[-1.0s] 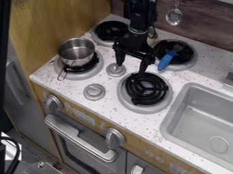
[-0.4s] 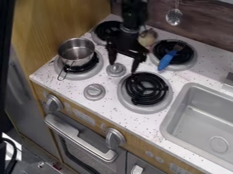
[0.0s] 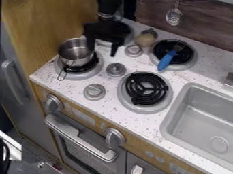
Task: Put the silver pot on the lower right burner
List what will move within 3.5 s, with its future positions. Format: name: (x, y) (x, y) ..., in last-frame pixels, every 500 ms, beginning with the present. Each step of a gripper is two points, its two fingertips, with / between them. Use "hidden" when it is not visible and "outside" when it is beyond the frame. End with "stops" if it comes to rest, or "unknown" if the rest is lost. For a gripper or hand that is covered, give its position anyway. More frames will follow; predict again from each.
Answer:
silver pot: (76, 53) (76, 53) (73, 56) (99, 68) (125, 79) (142, 87) (144, 89) (144, 89)
black robot gripper: (91, 51)/(112, 56) (82, 58)/(100, 62) (84, 62)/(90, 67) (111, 76)/(117, 80) (138, 90)/(143, 94) (153, 99)/(158, 103) (152, 92)/(164, 101) (149, 87)/(172, 99)

